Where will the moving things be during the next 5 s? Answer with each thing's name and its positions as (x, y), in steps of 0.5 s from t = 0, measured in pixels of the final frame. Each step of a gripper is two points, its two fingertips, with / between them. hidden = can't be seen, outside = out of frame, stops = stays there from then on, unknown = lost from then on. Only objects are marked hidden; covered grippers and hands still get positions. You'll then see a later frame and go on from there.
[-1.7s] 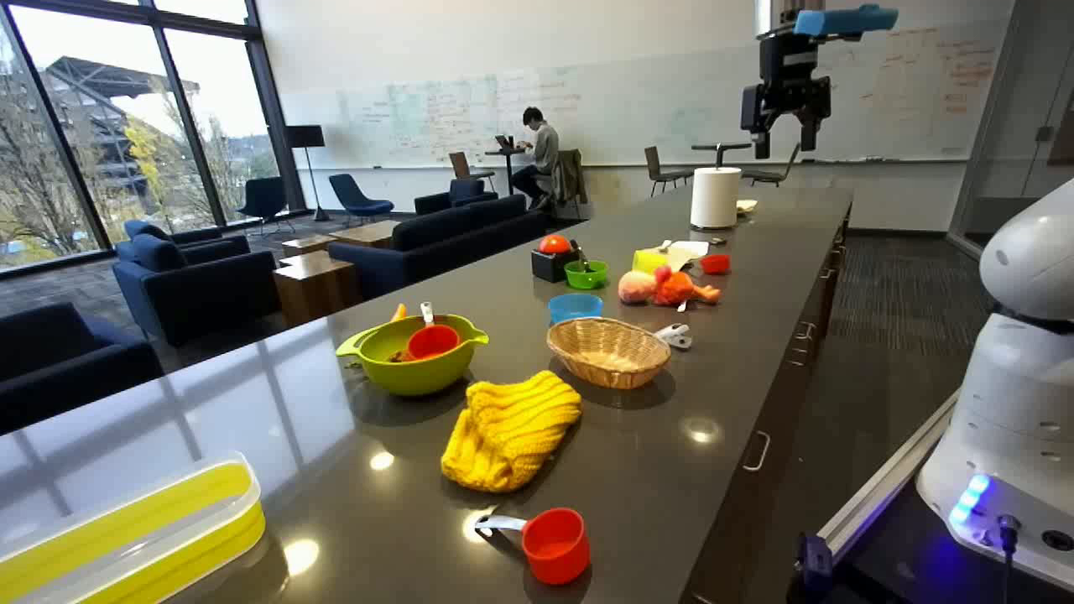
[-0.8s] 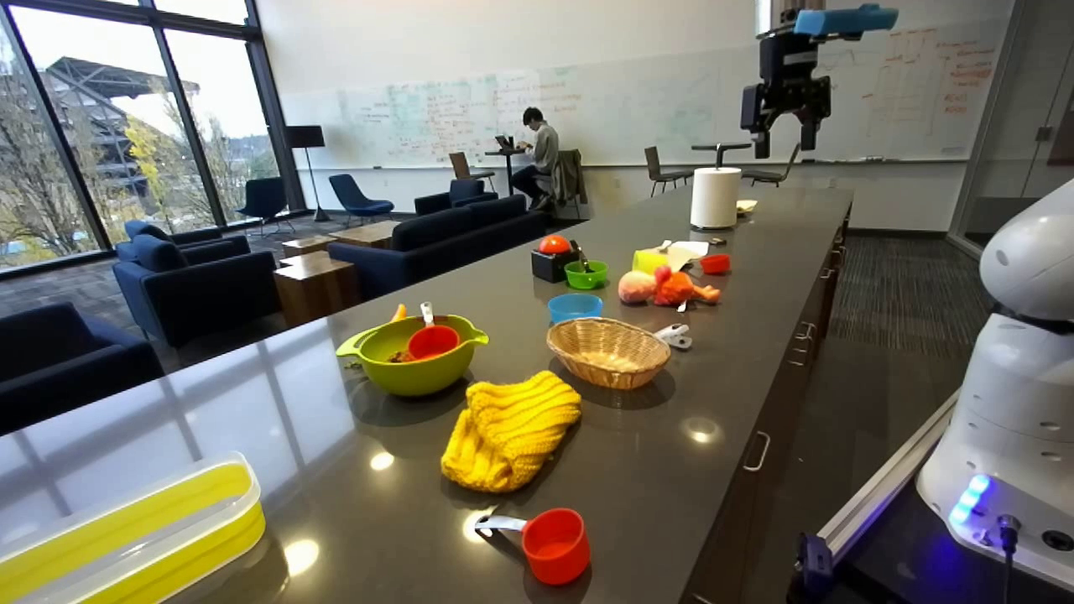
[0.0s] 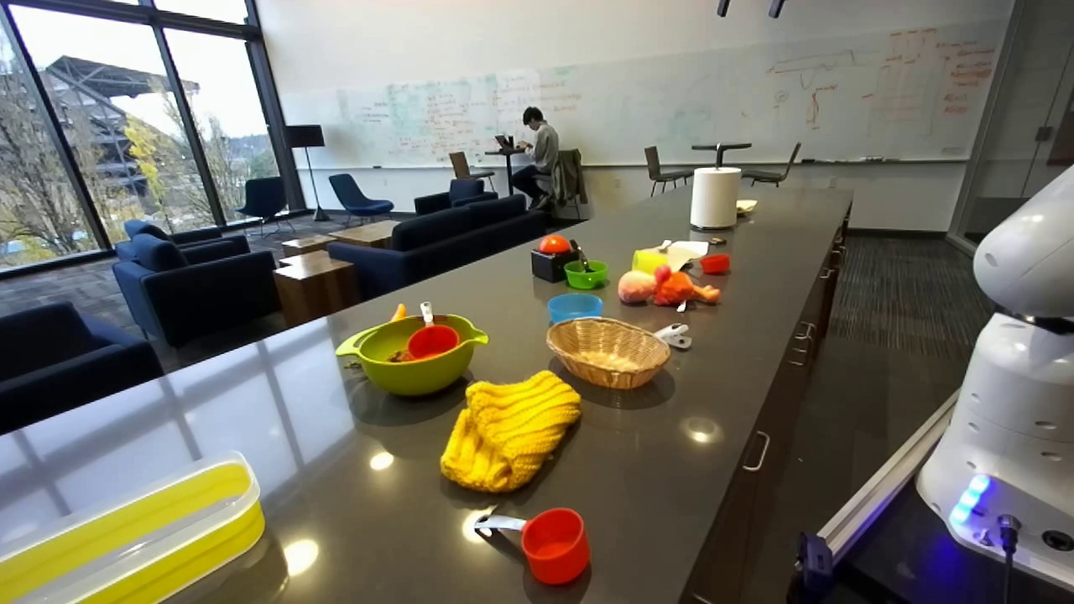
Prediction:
gripper: (766, 23)/(719, 23) (731, 40)/(686, 53) (720, 73)/(676, 87) (715, 81)/(671, 94) (712, 82)/(671, 100) (722, 116)/(685, 137) (727, 175)/(693, 198) (718, 218)/(683, 237) (706, 228)/(671, 238) (697, 207)/(664, 212) (692, 196)/(661, 198)

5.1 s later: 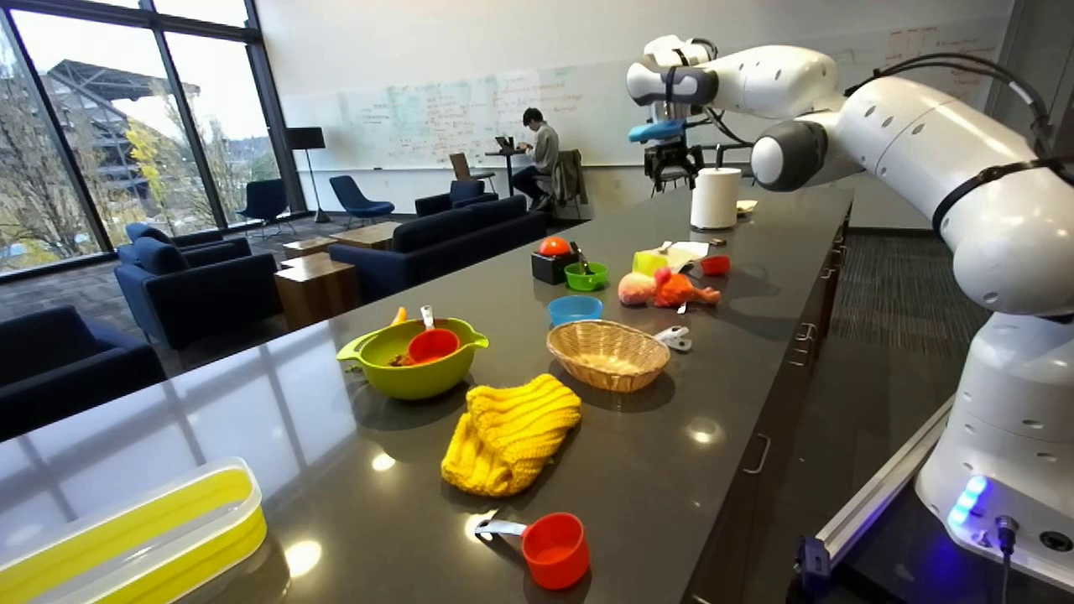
brown folded cardboard piece: (673, 260) (673, 260) (673, 260) (673, 260) (673, 260) (673, 260) (673, 260) (671, 260) (670, 258) (667, 235) (662, 211)
gripper: (692, 190)/(661, 192) (713, 169)/(687, 168) (708, 225)/(686, 231) (692, 248)/(674, 251) (691, 273)/(678, 267) (684, 278)/(674, 269) (683, 277)/(675, 270) (681, 274)/(679, 272) (681, 272)/(681, 272) (685, 244)/(685, 244) (686, 196)/(686, 196)

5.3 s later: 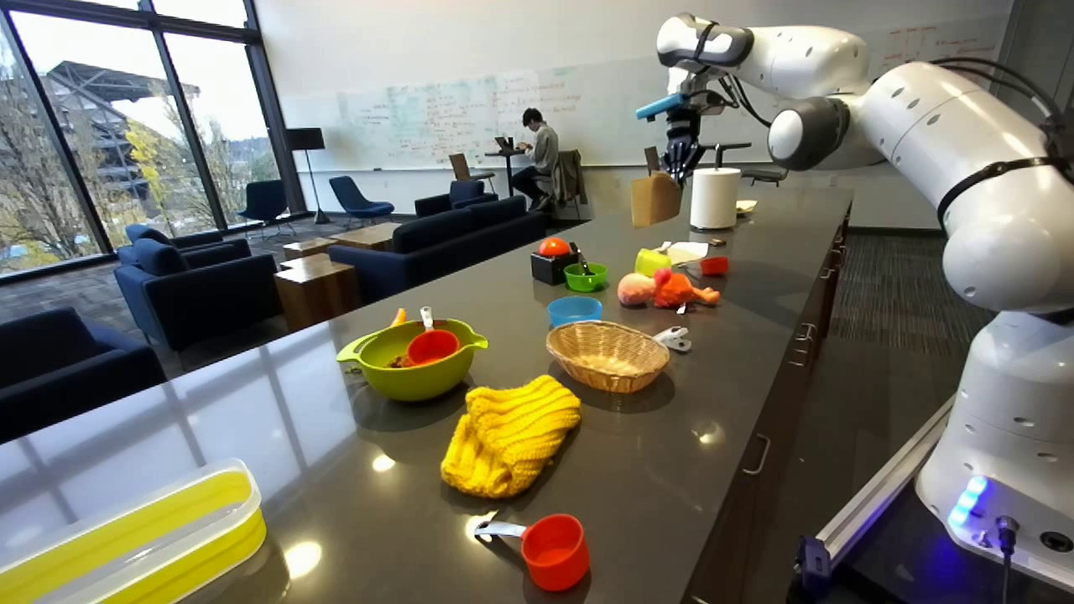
brown folded cardboard piece: (656, 198) (640, 189) (625, 200) (609, 210) (588, 193) (622, 184) (681, 195) (715, 197) (747, 191) (731, 165) (688, 142)
gripper: (679, 190)/(679, 190) (667, 183)/(667, 183) (662, 188)/(662, 188) (629, 194)/(629, 194) (604, 174)/(604, 174) (637, 173)/(637, 173) (712, 182)/(711, 183) (720, 184)/(720, 184) (768, 156)/(768, 156) (745, 147)/(744, 148) (697, 129)/(697, 129)

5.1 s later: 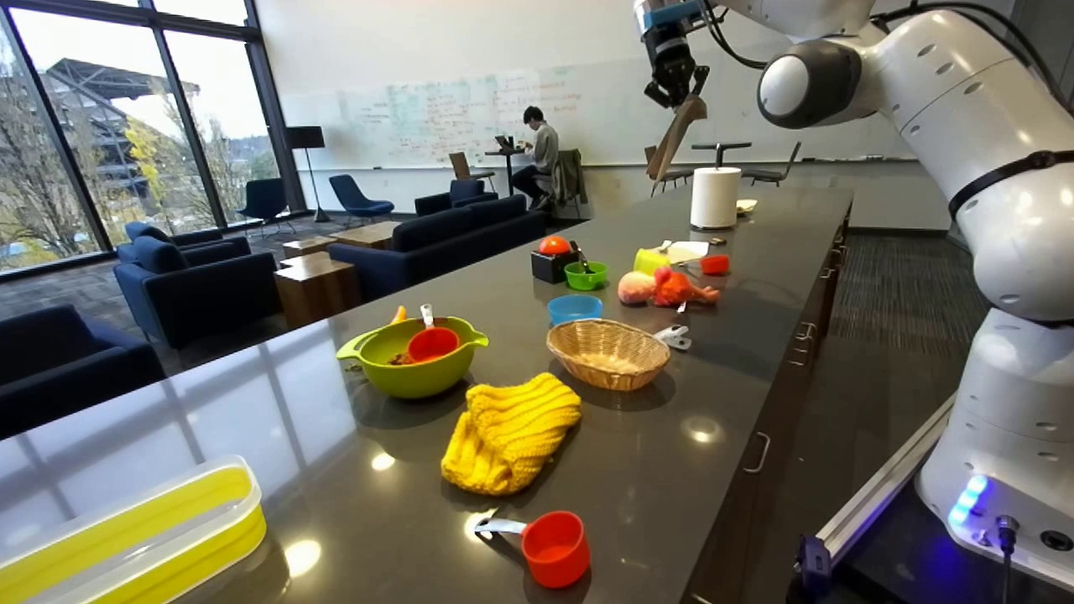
brown folded cardboard piece: (676, 136) (641, 156) (606, 179) (577, 226) (588, 268) (603, 269) (619, 258) (619, 255) (602, 245) (601, 240) (615, 240)
gripper: (688, 126)/(688, 126) (661, 132)/(660, 132) (617, 166)/(616, 167) (592, 201)/(592, 202) (602, 245)/(602, 245) (617, 254)/(616, 254) (637, 237)/(637, 238) (639, 234)/(638, 234) (622, 229)/(621, 229) (617, 221)/(617, 222) (629, 220)/(629, 221)

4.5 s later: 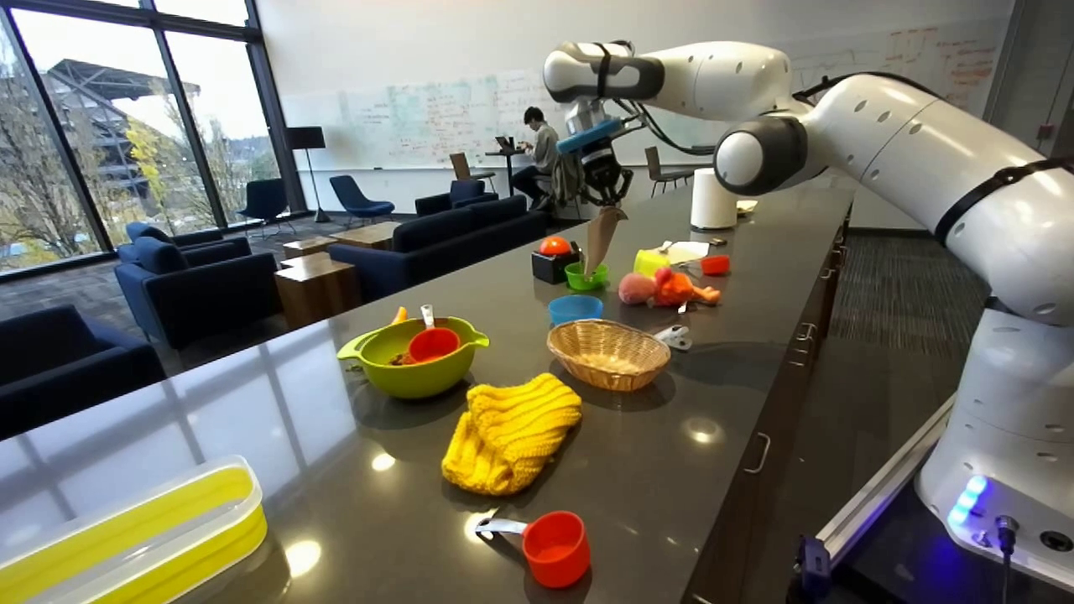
brown folded cardboard piece: (601, 240) (616, 240) (615, 242) (611, 244) (618, 243) (641, 240) (630, 237) (617, 245) (623, 266) (630, 285) (638, 289)
gripper: (618, 221)/(617, 222) (630, 220)/(630, 220) (634, 215)/(633, 216) (634, 218)/(633, 218) (628, 223)/(627, 224) (656, 223)/(655, 223) (637, 217)/(636, 217) (614, 224)/(613, 224) (616, 266)/(616, 266) (619, 274)/(619, 274) (614, 282)/(614, 282)

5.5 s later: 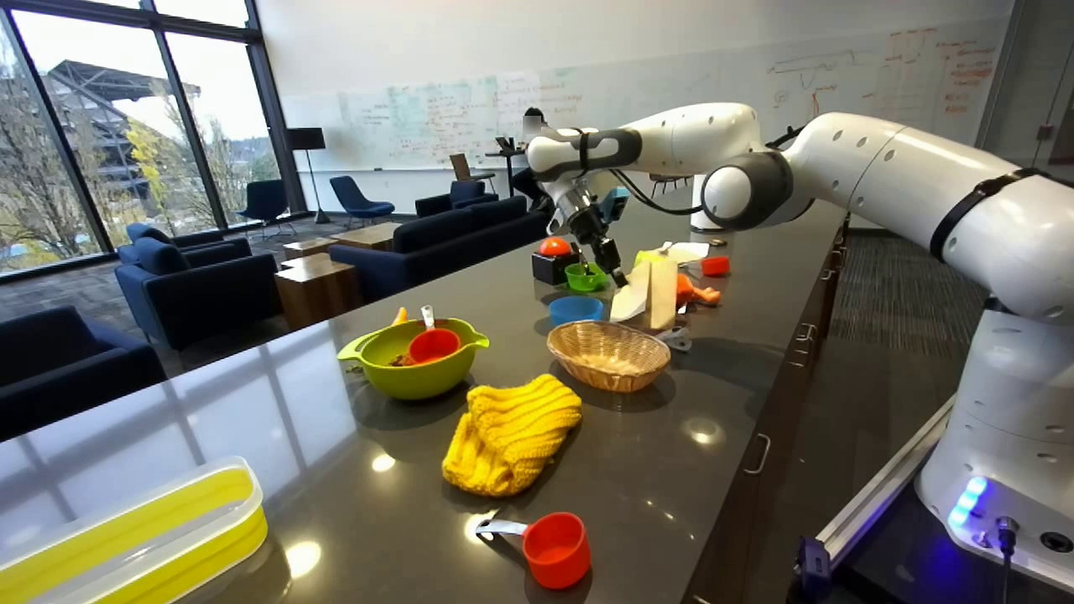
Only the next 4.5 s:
brown folded cardboard piece: (646, 294) (659, 287) (633, 289) (606, 289) (598, 286) (603, 285) (605, 290) (612, 291) (619, 293) (623, 292)
gripper: (624, 286)/(624, 285) (637, 285)/(637, 285) (616, 283)/(616, 283) (596, 275)/(596, 275) (598, 266)/(598, 267) (607, 271)/(607, 271) (614, 277)/(614, 277) (625, 284)/(625, 285) (629, 290)/(629, 290) (633, 294)/(633, 294)

